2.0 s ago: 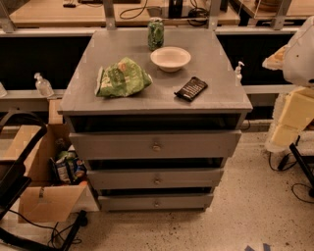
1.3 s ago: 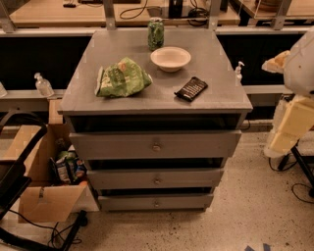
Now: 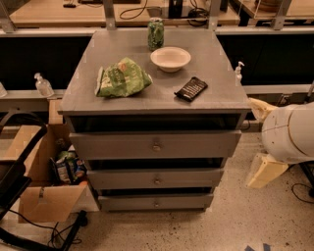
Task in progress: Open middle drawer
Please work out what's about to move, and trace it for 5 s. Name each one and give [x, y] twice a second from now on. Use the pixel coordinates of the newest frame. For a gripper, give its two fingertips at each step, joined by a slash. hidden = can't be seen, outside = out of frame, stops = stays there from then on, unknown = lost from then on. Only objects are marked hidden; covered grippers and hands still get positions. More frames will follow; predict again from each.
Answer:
robot gripper: [249, 100]/[251, 185] [240, 118]/[238, 200] [230, 146]/[222, 221] [222, 155]/[212, 222] [224, 154]/[211, 216] [224, 154]/[212, 215] [227, 155]/[216, 214] [217, 164]/[204, 216] [205, 176]/[193, 225] [201, 174]/[192, 224] [194, 172]/[191, 221]

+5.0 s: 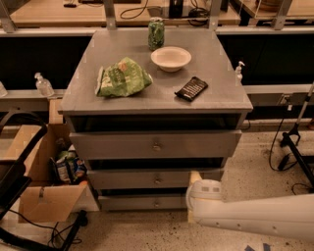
grey wooden drawer with knob: [156, 175] [156, 175] [156, 175] [156, 175] [156, 175] [156, 175] [155, 178] [156, 180] [156, 182] [156, 183] [156, 186]
robot gripper: [194, 172]/[191, 221] [190, 169]/[189, 215] [192, 164]/[192, 209] [194, 161]/[194, 202] [193, 164]/[193, 194] [192, 168]/[192, 186] [191, 173]/[191, 185] [191, 176]/[191, 188] [190, 179]/[190, 191] [189, 181]/[189, 195] [189, 187]/[188, 203]

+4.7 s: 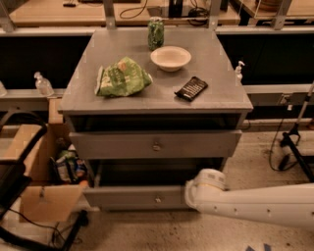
grey wooden drawer with knob: [156, 184] [156, 187] [156, 188] [156, 189] stops
robot gripper: [189, 183]/[189, 199] [189, 189]/[188, 205] [187, 191]/[186, 207] [187, 193]/[186, 209] [187, 194]/[186, 210] [187, 194]/[186, 210] [187, 194]/[186, 218] [187, 190]/[187, 230] [188, 189]/[188, 231] [188, 192]/[188, 226] [189, 196]/[188, 221]

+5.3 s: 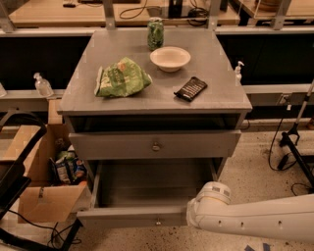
robot gripper: [190, 205]/[190, 221] [191, 210]/[191, 226] [191, 213]/[192, 231] [191, 213]/[192, 232] [191, 214]/[192, 232] [191, 214]/[191, 233] [191, 214]/[190, 238] [191, 207]/[191, 249] [192, 200]/[193, 249] [191, 209]/[192, 249] [192, 213]/[192, 246]

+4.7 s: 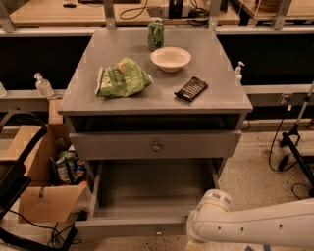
robot gripper: [191, 212]/[191, 249] [192, 214]/[192, 245] [193, 216]/[193, 241] [193, 216]/[193, 241] [193, 217]/[193, 242] [193, 217]/[193, 242] [193, 217]/[193, 242] [193, 217]/[193, 242] [194, 216]/[195, 247] [196, 212]/[197, 249] [199, 201]/[201, 249]

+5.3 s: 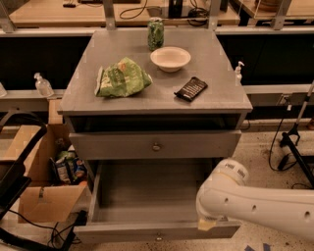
robot gripper: [202, 197]/[204, 228] [203, 187]/[204, 200] [200, 183]/[201, 190] [193, 188]/[195, 195] [187, 195]/[188, 201] [186, 203]/[187, 209] [186, 212]/[188, 219] [187, 218]/[189, 225] stops

